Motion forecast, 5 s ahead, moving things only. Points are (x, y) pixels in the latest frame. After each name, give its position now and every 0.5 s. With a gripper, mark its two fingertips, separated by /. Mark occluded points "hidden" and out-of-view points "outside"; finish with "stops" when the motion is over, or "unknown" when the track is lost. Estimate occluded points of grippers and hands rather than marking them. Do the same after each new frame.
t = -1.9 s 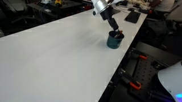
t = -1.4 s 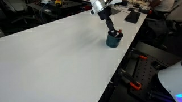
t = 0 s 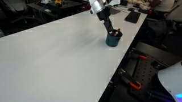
gripper: (112, 31)/(113, 36) (112, 31)/(113, 36) (111, 26)/(111, 30) (112, 22)/(112, 26) (112, 24)/(113, 28) (115, 26)/(115, 30) (115, 27)/(115, 32) (115, 30)/(115, 33) (115, 31)/(115, 32) (116, 30)/(115, 33) (114, 27)/(113, 31)

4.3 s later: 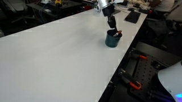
gripper: (116, 31)/(115, 32) (115, 28)/(114, 32) (114, 28)/(113, 32) (113, 29)/(112, 33) (110, 25)/(109, 29) (110, 22)/(109, 26) (110, 23)/(109, 27) (112, 27)/(112, 31) (115, 32)/(115, 37) (115, 33)/(115, 38) (114, 33)/(114, 39)

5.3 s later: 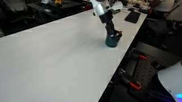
gripper: (114, 33)/(114, 39) (114, 32)/(113, 38) (113, 30)/(112, 35) (113, 31)/(112, 34) (113, 29)/(112, 34) (115, 27)/(113, 32) (116, 29)/(114, 34) (116, 30)/(115, 35) (116, 34)/(116, 35) stops

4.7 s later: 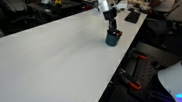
dark teal mug: (113, 37) (112, 37) (107, 35) stops
white marker with red cap: (115, 36) (114, 35) (111, 27) (111, 21) (110, 15) (106, 16) (102, 18) (99, 21) (97, 25) (97, 29) (97, 30)
gripper: (116, 35)/(115, 36) (115, 35)/(115, 36) (112, 26)/(112, 28) (113, 17)/(113, 18) (112, 13)/(111, 14) (108, 15)/(107, 16) (103, 16)/(103, 17) (99, 20)/(99, 21) (98, 25)/(98, 26) (97, 29)/(97, 30) (98, 29)/(98, 31)

